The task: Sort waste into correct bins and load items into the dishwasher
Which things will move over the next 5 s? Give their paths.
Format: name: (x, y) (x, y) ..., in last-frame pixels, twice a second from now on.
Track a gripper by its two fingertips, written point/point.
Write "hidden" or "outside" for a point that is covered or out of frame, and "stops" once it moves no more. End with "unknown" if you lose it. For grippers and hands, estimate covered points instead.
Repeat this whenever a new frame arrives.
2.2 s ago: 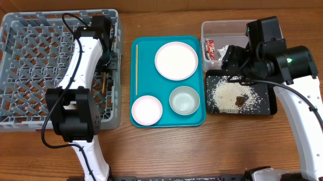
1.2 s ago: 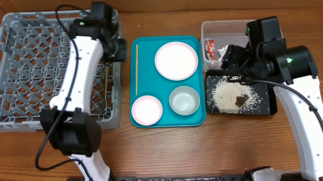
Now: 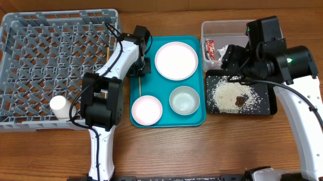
wooden chopstick: (139, 71) (128, 72) (117, 72) (105, 73) stops
robot's left gripper: (140, 76)/(140, 76) (133, 62)/(134, 62) (104, 61)/(104, 61) (105, 70)/(105, 70) (107, 70)/(108, 70) (95, 58)/(102, 58) (68, 91)/(103, 87) (70, 91)/(104, 87) (71, 90)/(105, 86) (71, 90)/(105, 86) (73, 87)/(106, 83)
robot's right gripper: (223, 60)/(243, 66) (223, 60)/(243, 66) (223, 60)/(243, 66) (223, 59)/(243, 65) (223, 59)/(243, 65) (223, 59)/(243, 66) (222, 58)/(243, 65) (219, 57)/(246, 66) (219, 57)/(246, 66) (219, 62)/(246, 71) (238, 57)/(268, 67)

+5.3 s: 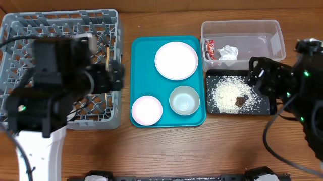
grey bowl: (184, 101) (184, 101) (180, 97) (170, 89) (160, 80) (106, 67) (68, 58) (59, 54) (68, 55) (77, 56) (88, 62)
robot's left gripper: (94, 73)/(125, 70) (153, 86)/(172, 87) (167, 94)/(175, 95) (170, 96)/(171, 96) (153, 83)/(154, 83) (75, 67)/(75, 67) (50, 63)/(50, 63) (55, 59)/(55, 59) (69, 56)/(69, 56) (72, 57)/(73, 57) (87, 59)/(95, 61)
robot's right gripper: (251, 60)/(283, 70) (243, 61)/(275, 71) (243, 61)/(275, 71) (243, 61)/(275, 71) (243, 61)/(275, 71) (243, 61)/(275, 71) (243, 60)/(275, 70) stops

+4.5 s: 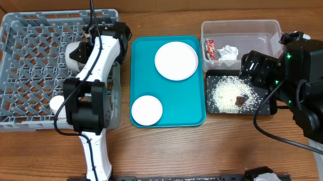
grey bowl: (77, 56) (88, 62) hidden (93, 64) (93, 64) (93, 64) (93, 64) (93, 64) hidden (93, 64) (93, 64)
small pink bowl: (147, 110) (147, 110) (147, 110) (147, 110) (147, 110) (149, 109) (149, 103) (108, 77) (48, 65) (32, 56) (43, 56)
robot's left gripper: (72, 57)/(73, 57) (87, 59)/(95, 61) (97, 54)/(104, 55) (107, 75)/(120, 72) (128, 109)/(139, 107) (131, 115)/(135, 114) (136, 109)/(136, 109) (89, 75)/(89, 75) (38, 69)/(39, 69) (28, 59)/(28, 59) (34, 57)/(34, 57)

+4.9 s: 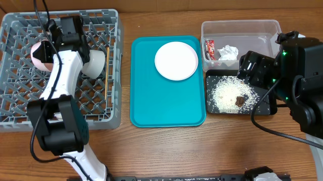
small pink bowl: (43, 56) (42, 56) (44, 57) (48, 58) (55, 60) (66, 61) stops
pale pink plate: (176, 61) (176, 61) (176, 61) (176, 61) (176, 61) (176, 61) (176, 61) (176, 61) (176, 61) (180, 73) (129, 49)
robot's left gripper: (34, 56)/(34, 56) (28, 57)/(28, 57) (35, 57)/(35, 57) (40, 55)/(41, 56) (49, 46)/(63, 52) (59, 31)/(83, 34) (108, 61)/(137, 63) (150, 75)/(165, 71) (157, 81)/(167, 76) (160, 83)/(160, 83) (111, 55)/(112, 55)
robot's right gripper: (241, 60)/(273, 69) (241, 60)/(273, 69) (241, 61)/(273, 70) (241, 61)/(273, 70) (241, 61)/(273, 70) (241, 61)/(273, 70) (224, 60)/(250, 67) (226, 68)/(252, 75) (227, 70)/(252, 77) (227, 72)/(253, 79) (226, 69)/(252, 76)

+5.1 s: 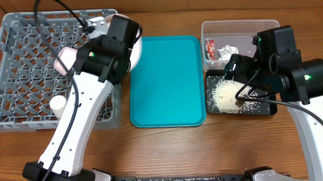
pale pink plate: (119, 44) (88, 27) (87, 15) (93, 22) (97, 26) hidden (103, 35) stops
robot's left gripper: (93, 55)/(93, 55) (70, 41)/(70, 41) (75, 29)/(75, 29) (82, 30)/(82, 30) (84, 33)/(94, 32) (74, 30)/(100, 25) (73, 47)/(107, 43) (65, 69)/(103, 63) (77, 93)/(112, 86) (78, 99)/(112, 91) (78, 99)/(112, 91)
robot's right gripper: (226, 69)/(252, 75) (226, 67)/(252, 74) (226, 66)/(252, 73) (225, 67)/(251, 74) (226, 68)/(251, 75) (225, 68)/(251, 75) (226, 60)/(252, 66) (244, 71)/(277, 73) (242, 75)/(275, 77) (251, 64)/(288, 60) (242, 96)/(271, 95)

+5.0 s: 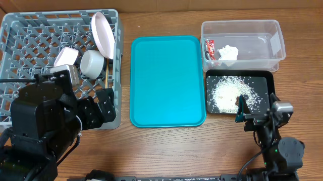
robot's left gripper: (78, 99)/(112, 91) (78, 99)/(112, 91) (78, 99)/(112, 91) (78, 99)/(112, 91) (75, 88)/(107, 81) (72, 77)/(106, 76) (80, 103)/(110, 101) (83, 103)/(111, 100) (88, 108)/(114, 104) stops
robot's right gripper: (242, 96)/(271, 95) (244, 98)/(272, 97) (240, 101)/(267, 100) stops

